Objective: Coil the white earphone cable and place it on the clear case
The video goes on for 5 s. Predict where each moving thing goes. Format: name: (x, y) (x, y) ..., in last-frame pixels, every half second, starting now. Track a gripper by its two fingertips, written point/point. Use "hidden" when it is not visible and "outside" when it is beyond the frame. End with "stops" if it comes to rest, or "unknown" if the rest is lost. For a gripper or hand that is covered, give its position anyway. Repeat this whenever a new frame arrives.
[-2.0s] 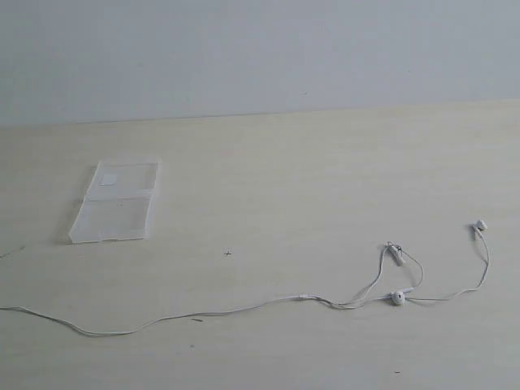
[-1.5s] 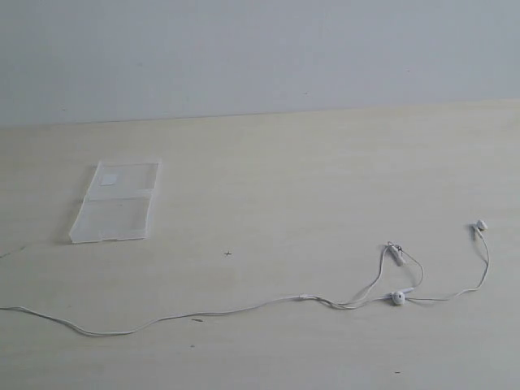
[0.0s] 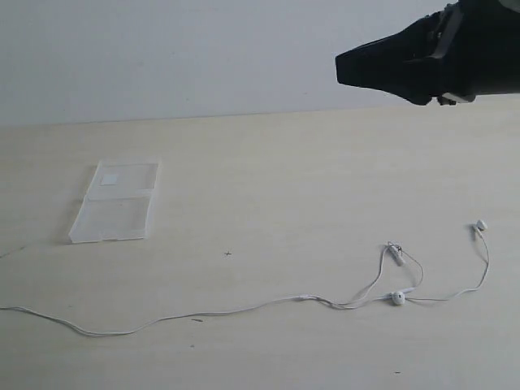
robot's right gripper: (333, 66)/(349, 59) outside outside outside outside outside (286, 238)/(306, 216) (194, 293)/(210, 265) (179, 316)/(196, 284) (187, 327)/(202, 295) (191, 316)/(196, 306)

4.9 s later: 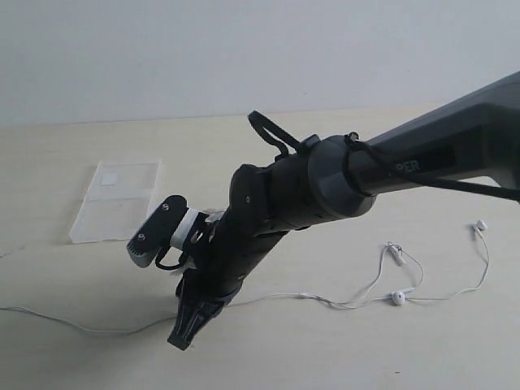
white earphone cable: (280, 297) (280, 295) (280, 295) (280, 295) (280, 295) (280, 295) (280, 295) (279, 290) (225, 241) (203, 215) (208, 200)
robot's right gripper: (189, 318)/(198, 301) (189, 290)/(190, 289) (148, 280)/(165, 256) (117, 312)/(140, 279) (100, 328)/(123, 295) (101, 342)/(122, 307) (105, 343)/(125, 308) (116, 322)/(117, 321) (50, 166)/(51, 165) outside outside

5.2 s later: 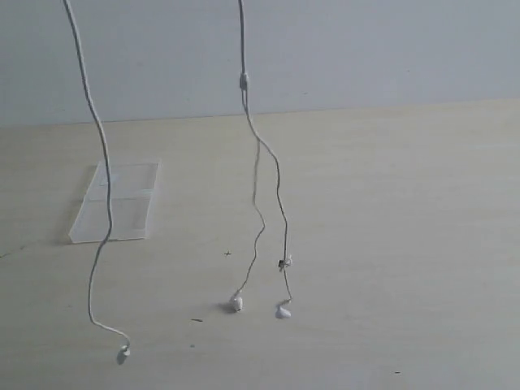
white earphone cable: (203, 179) (148, 211) (126, 223) (130, 217) (126, 210) (117, 210) (122, 206) (86, 214) (109, 204) (118, 187) (98, 209)
robot's left gripper: outside outside outside outside outside outside (80, 185)/(127, 274) (115, 181)/(168, 256) (126, 185)/(170, 244) (123, 146)/(166, 193) (124, 148)/(163, 189)

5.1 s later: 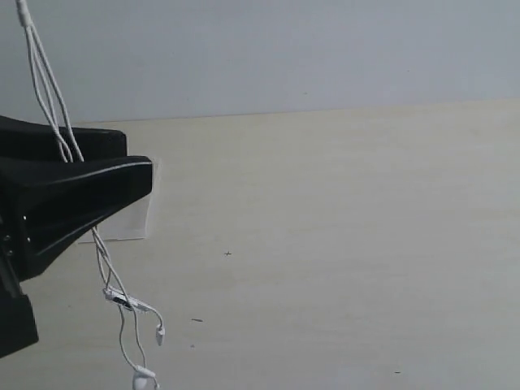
white earphone cable: (93, 213) (99, 218) (97, 219) (70, 227) (42, 258) (36, 290) (32, 314) (28, 330) (25, 314) (34, 290) (67, 256)
robot's left gripper: (130, 153)/(157, 182) (141, 156)/(142, 157) (143, 174)/(144, 175) (117, 170)/(118, 170) (45, 169)/(45, 170) (19, 161)/(19, 162) (2, 155)/(3, 156) outside outside outside outside
robot's right gripper: outside outside outside outside outside outside outside outside (300, 73)/(301, 72) (214, 173)/(265, 123) (174, 191)/(227, 135)

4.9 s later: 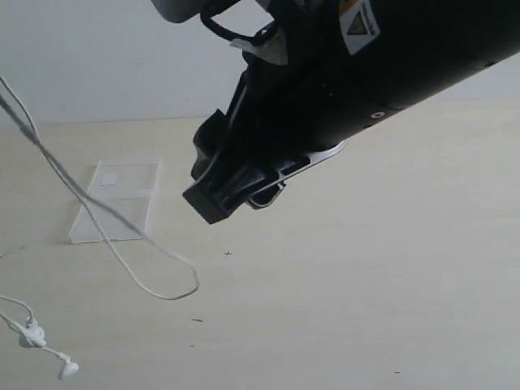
white earphone cable: (77, 248) (28, 288) (47, 337) (36, 333) (24, 329) (24, 329) (11, 310) (20, 321) (35, 308) (40, 302) (45, 297)
robot's right gripper: (198, 183)/(250, 131) (54, 201)/(119, 129) outside/(57, 183) outside outside outside outside outside outside/(5, 185) outside/(7, 180) outside

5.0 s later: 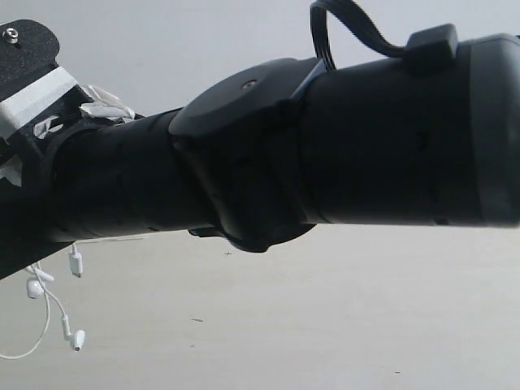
white earphone cable: (45, 297) (39, 294) (21, 313) (30, 318) (29, 341) hidden (26, 362) (17, 362) (18, 345) (44, 327) (37, 319)
robot's right gripper: outside outside/(6, 180) outside outside outside outside outside outside outside outside outside

